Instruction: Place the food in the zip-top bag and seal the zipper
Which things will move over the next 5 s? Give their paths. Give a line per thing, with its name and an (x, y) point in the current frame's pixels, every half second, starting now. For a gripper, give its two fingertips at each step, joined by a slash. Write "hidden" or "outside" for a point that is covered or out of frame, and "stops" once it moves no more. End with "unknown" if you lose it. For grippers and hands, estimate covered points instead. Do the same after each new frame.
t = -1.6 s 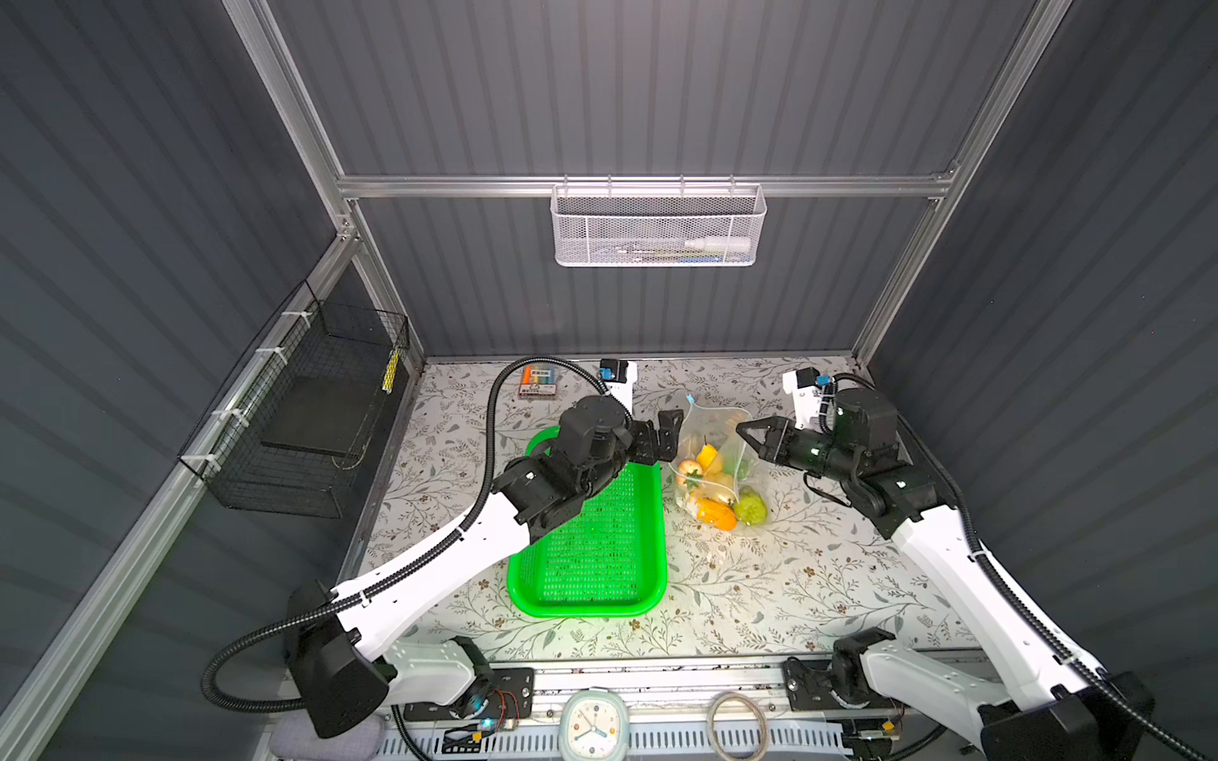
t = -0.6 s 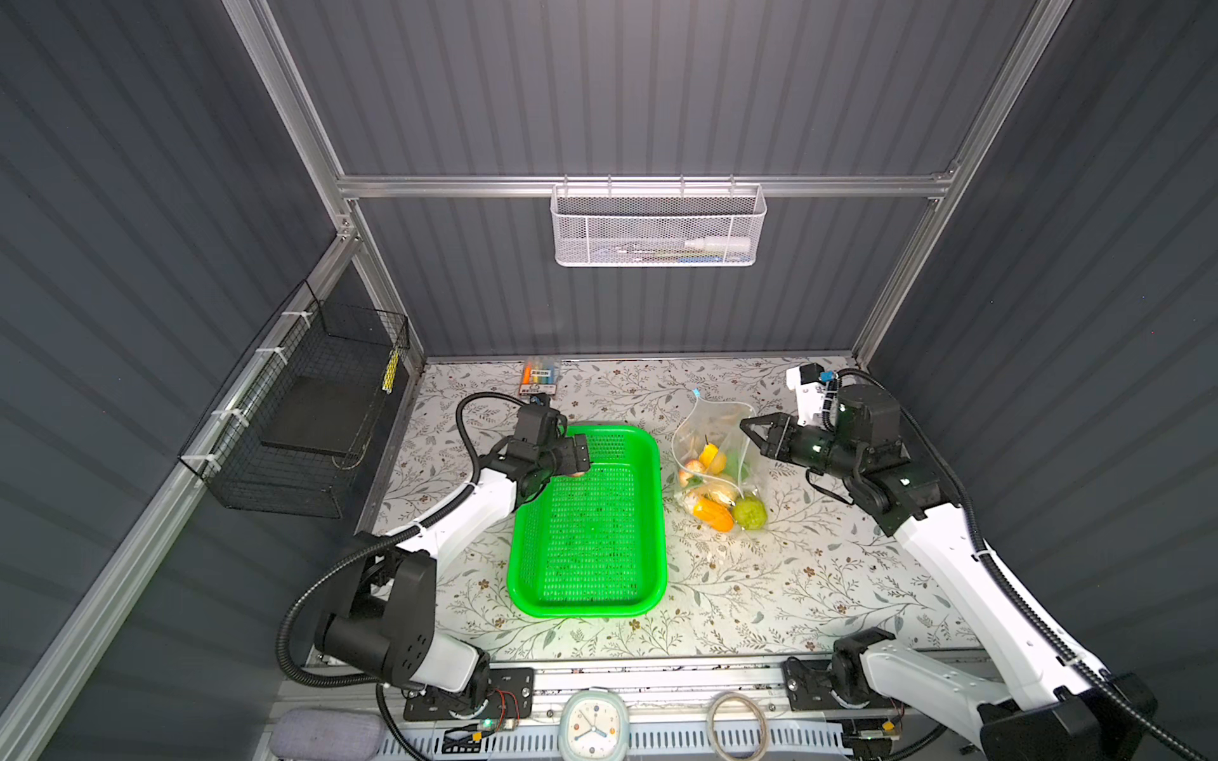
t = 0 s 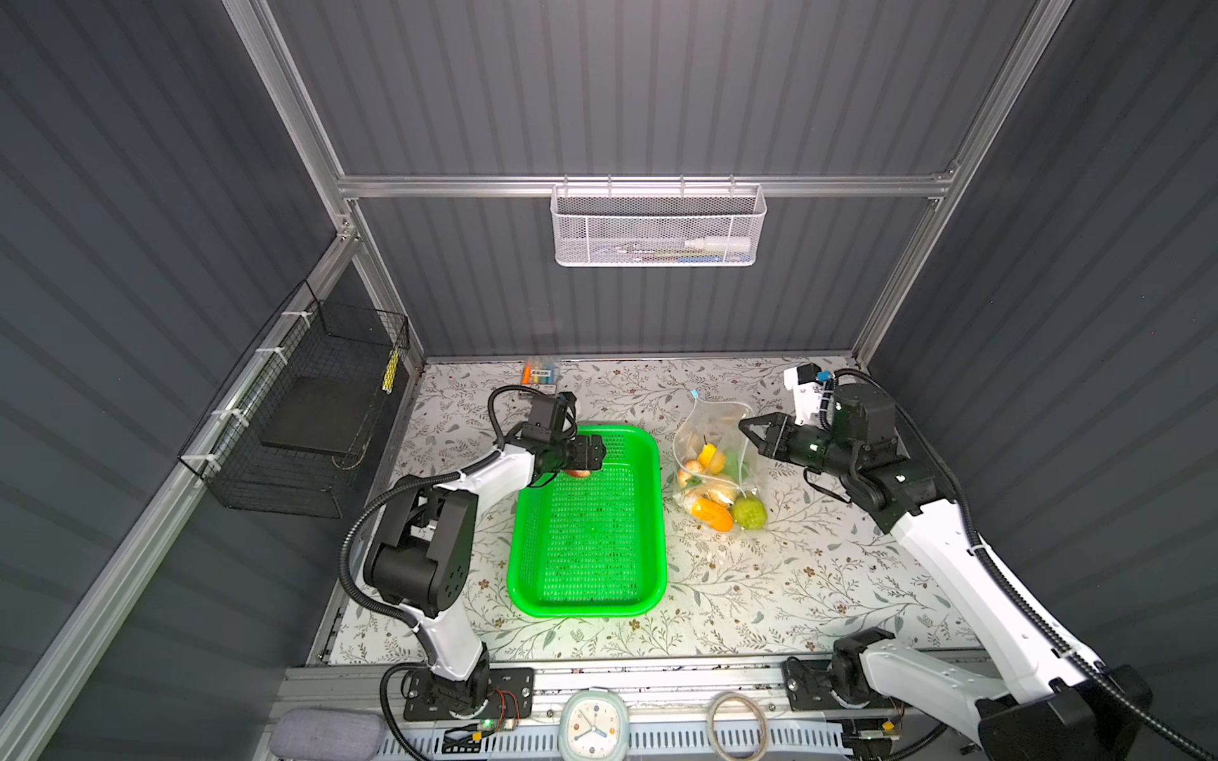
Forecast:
red peach: (579, 468) (584, 474) (585, 478) (584, 478) (584, 478) (592, 466) (646, 431) (704, 441) (713, 437) (721, 447) (735, 464)
robot's left gripper: (567, 450)/(603, 451) (579, 468)/(611, 466) (570, 460)/(606, 462) (574, 462)/(607, 469) (584, 463)/(608, 470) (589, 451)/(613, 457) (634, 415)/(658, 424) (699, 428)/(722, 441) (696, 423)/(723, 432) (694, 427)/(727, 438) (689, 413)/(728, 426)

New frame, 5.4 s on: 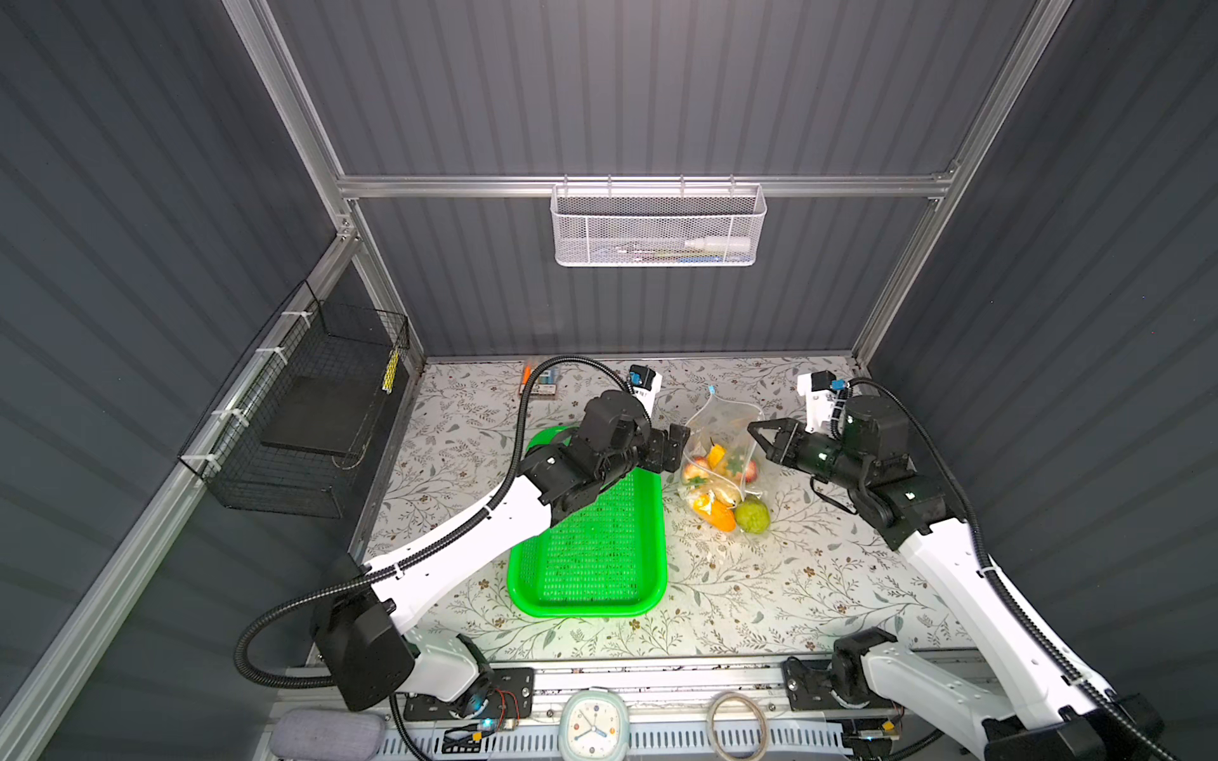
clear zip-top bag: (723, 466) (725, 466) (725, 466) (721, 466) (719, 466) (719, 466) (719, 466) (718, 466) (711, 465) (678, 458) (665, 462)
green plastic basket: (588, 523) (588, 523) (577, 523) (540, 525) stops
red peach: (748, 470) (748, 470) (748, 470) (746, 468) (746, 470) (748, 478) (748, 481) (745, 481) (733, 480) (666, 473) (655, 470)
round green fruit: (754, 516) (754, 516) (754, 516) (752, 516) (752, 516) (752, 516) (752, 516) (750, 514) (748, 514) hidden (662, 500)
orange mango: (716, 514) (716, 514) (716, 514) (714, 514) (714, 514) (714, 514) (714, 515) (712, 517) (712, 517) hidden (638, 495)
yellow lemon: (718, 457) (718, 457) (718, 457) (715, 459) (714, 459) (715, 459) (713, 459) (707, 460) (706, 460) hidden (687, 457)
robot's left gripper: (646, 421)/(689, 433) (629, 471)/(666, 484) (615, 476)/(649, 489) (587, 452)/(627, 460) (648, 414)/(681, 422) (688, 414)/(695, 416) (701, 413)/(702, 413) (664, 406)/(691, 414) (679, 422)/(680, 422) (697, 413)/(698, 413) (694, 422)/(695, 422)
robot's right gripper: (750, 426)/(751, 426) (753, 426)/(753, 426) (754, 426)/(754, 426) (742, 424)/(742, 424) (735, 422)/(735, 422) (734, 424)/(734, 424) (733, 420)/(733, 420) (733, 420)/(733, 420) (732, 421)/(733, 421) (711, 439)/(711, 439) (712, 445)/(728, 434)

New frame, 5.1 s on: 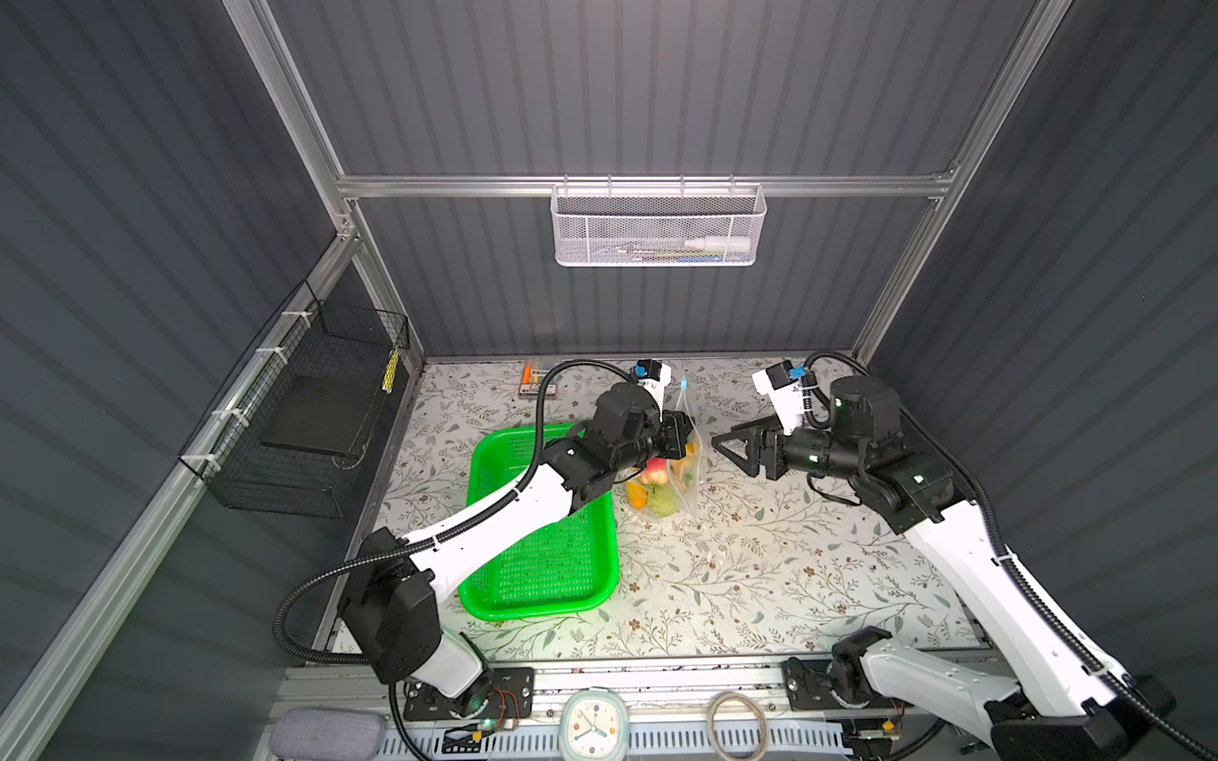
clear zip-top bag: (664, 462) (662, 463) (660, 464) (660, 462) (660, 462) (665, 464) (690, 490) stops
red peach: (655, 470) (654, 469) (652, 466) (651, 464) (652, 466) (655, 470) (675, 483) (674, 504) (698, 519) stops
round green fruit: (662, 500) (662, 502) (661, 508) (659, 506) (663, 506) (668, 510) (682, 542) (695, 556) (706, 552) stops
orange mango: (638, 495) (638, 495) (639, 496) (639, 495) (639, 496) (642, 500) (657, 524) (664, 552) (674, 556) stops
yellow lemon: (687, 457) (682, 457) (679, 459) (678, 458) (678, 457) hidden (725, 500) (698, 495) (678, 498) stops
robot's left gripper: (694, 422)/(694, 422) (691, 416)/(692, 416) (687, 410)/(688, 410) (686, 407)/(687, 407) (685, 407)/(686, 407) (669, 408)/(692, 405) (610, 364)/(646, 362) (613, 398)/(650, 400) (591, 397)/(633, 400) (637, 414)/(664, 423) (643, 420)/(667, 427)
robot's right gripper: (713, 442)/(730, 431) (685, 463)/(710, 445) (663, 468)/(691, 452) (664, 469)/(693, 456) (665, 467)/(680, 463) (674, 456)/(675, 455) (690, 434)/(691, 433) (688, 469)/(689, 468) (706, 487)/(707, 486) (713, 466)/(730, 450) (675, 436)/(702, 416)

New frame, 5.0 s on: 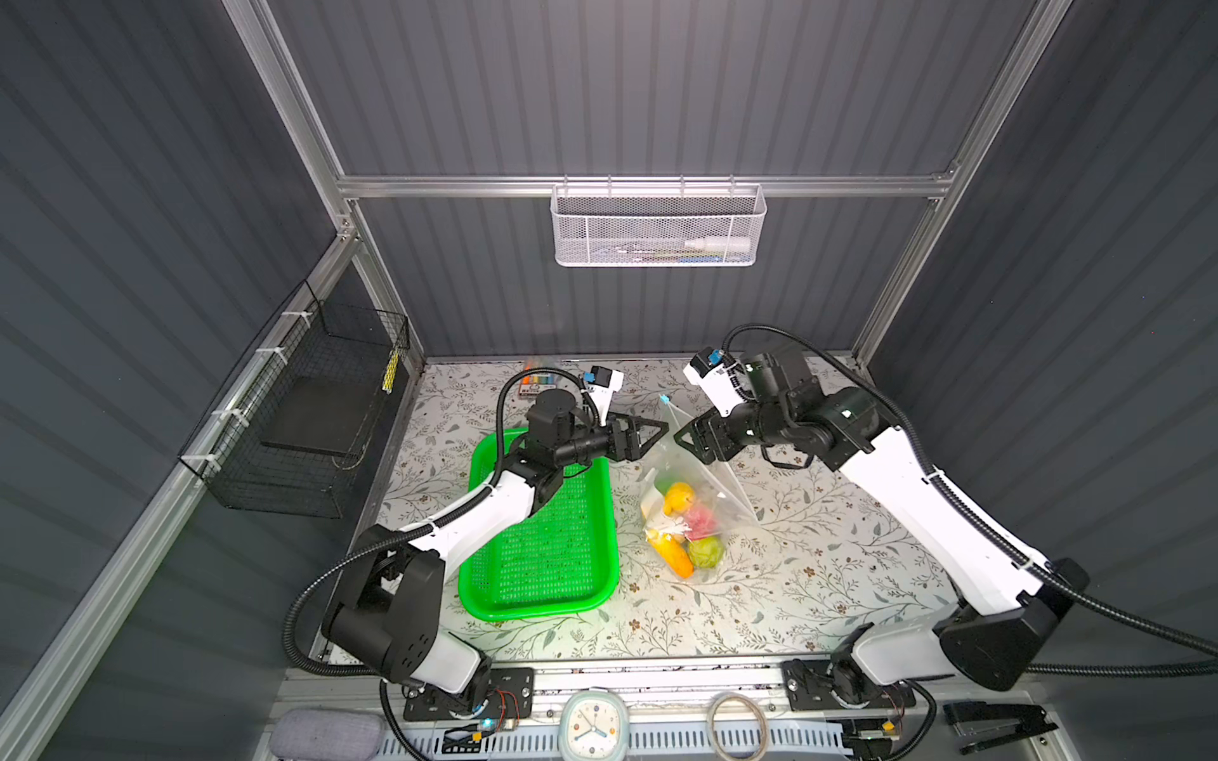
robot's left gripper: (643, 420)/(667, 427) (640, 419)/(665, 425) (618, 409)/(652, 420) (637, 384)/(662, 409) (662, 411)/(666, 421) (669, 418)/(669, 419) (669, 418)/(670, 419) (670, 417)/(670, 418) (669, 416)/(670, 417) (669, 411)/(669, 412) (668, 401)/(668, 402)
robot's right gripper: (675, 436)/(702, 416) (674, 422)/(684, 414) (679, 417)/(680, 417) (697, 417)/(697, 417) (693, 443)/(693, 442) (692, 443)/(692, 443) (689, 441)/(697, 427) (674, 416)/(682, 403) (672, 417)/(676, 410) (676, 419)/(678, 416) (684, 434)/(686, 431)

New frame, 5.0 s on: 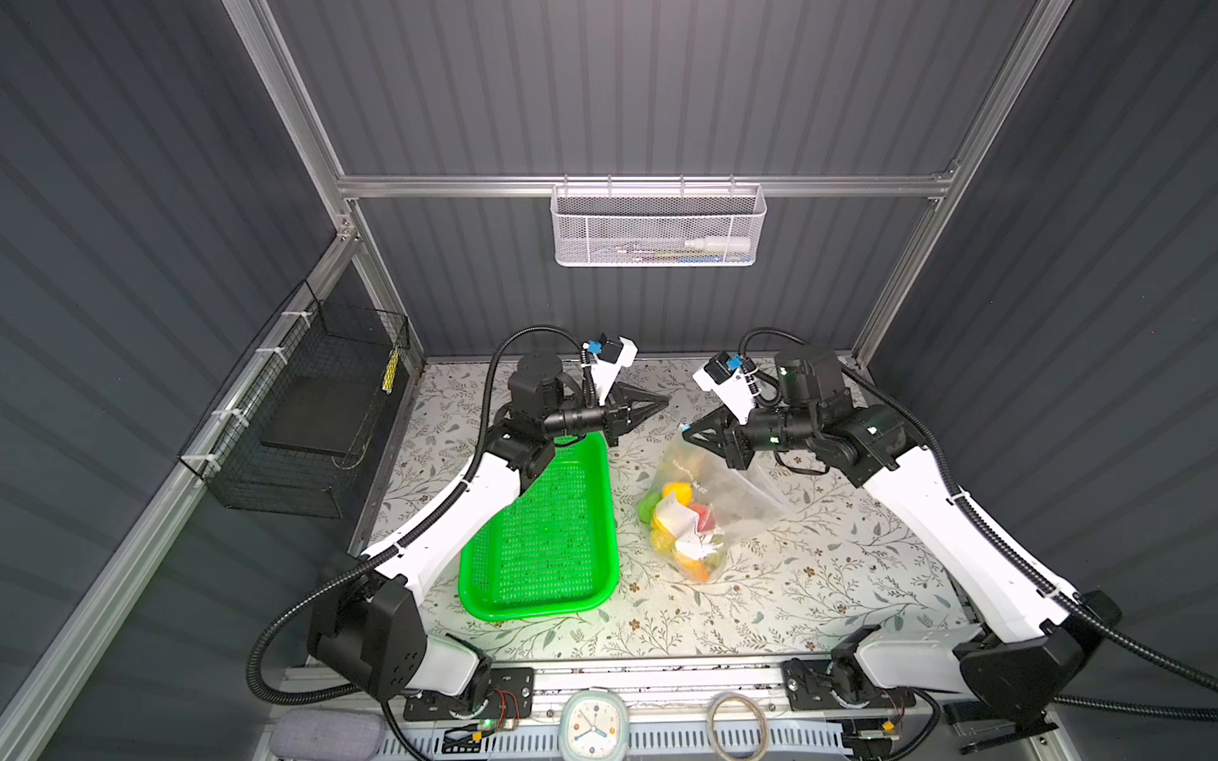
robot's left gripper: (668, 401)/(668, 402) (671, 415)/(678, 435) (694, 437)/(697, 450) (695, 432)/(695, 432) (693, 434)/(694, 435) (687, 427)/(691, 440) (680, 406)/(684, 421) (689, 404)/(691, 413) (692, 412)/(692, 413) (689, 409)/(689, 409) (660, 367)/(661, 367)

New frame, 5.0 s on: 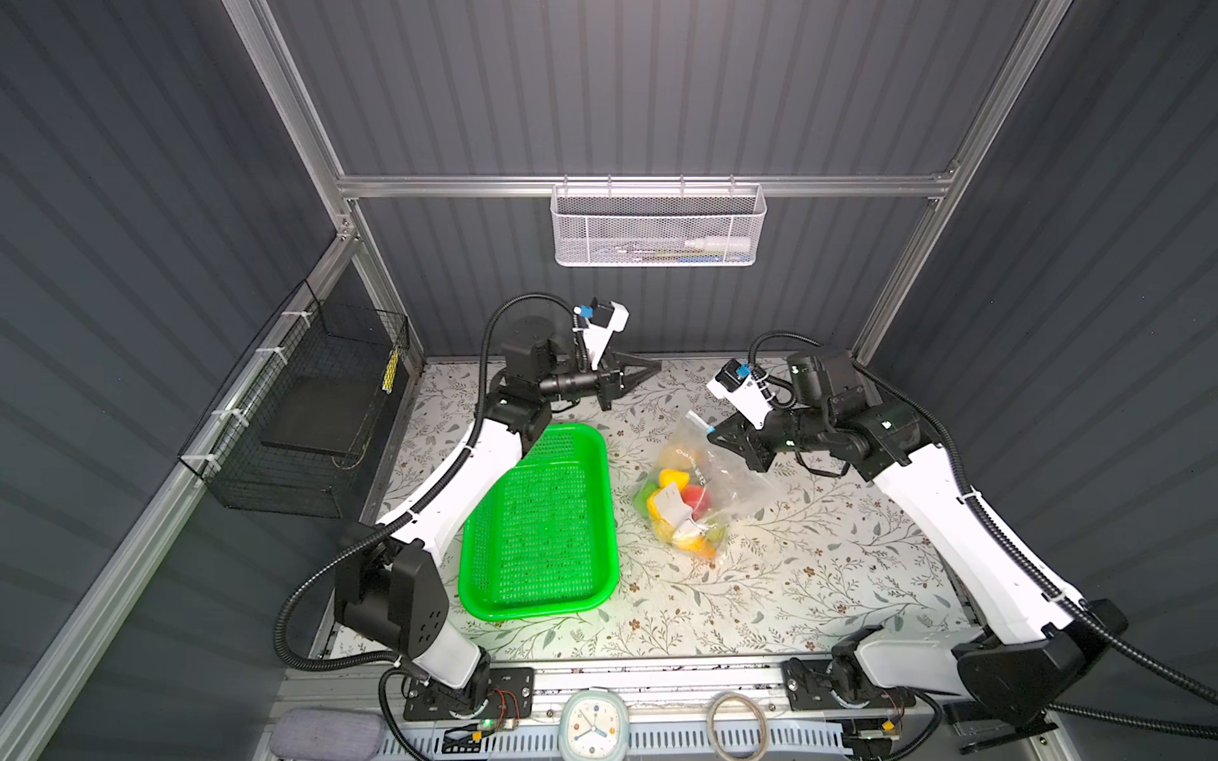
clear zip-top bag: (698, 491) (697, 493) (700, 489) (700, 489) (700, 489) (700, 487) (692, 475) (683, 462) stops
round green fruit: (714, 533) (714, 531) (716, 535) (716, 535) (716, 535) (716, 535) (708, 524) (698, 512) stops
orange mango: (698, 546) (698, 546) (697, 544) (697, 544) (697, 546) (697, 544) (687, 534) (676, 523) stops
robot's left gripper: (660, 367)/(661, 368) (656, 360)/(656, 360) (686, 389)/(692, 405) (690, 398)/(694, 411) (692, 409)/(692, 410) (690, 402)/(691, 403) (678, 376)/(678, 377) (666, 369)/(666, 370) stops
robot's right gripper: (708, 435)/(710, 433) (711, 442)/(713, 439) (697, 426)/(698, 423) (697, 425)/(699, 422) (698, 425)/(700, 423) (703, 423)/(705, 421) (714, 428)/(717, 426) (724, 455)/(726, 453) (737, 478)/(739, 476) (744, 487)/(746, 486) (746, 489)/(749, 487)

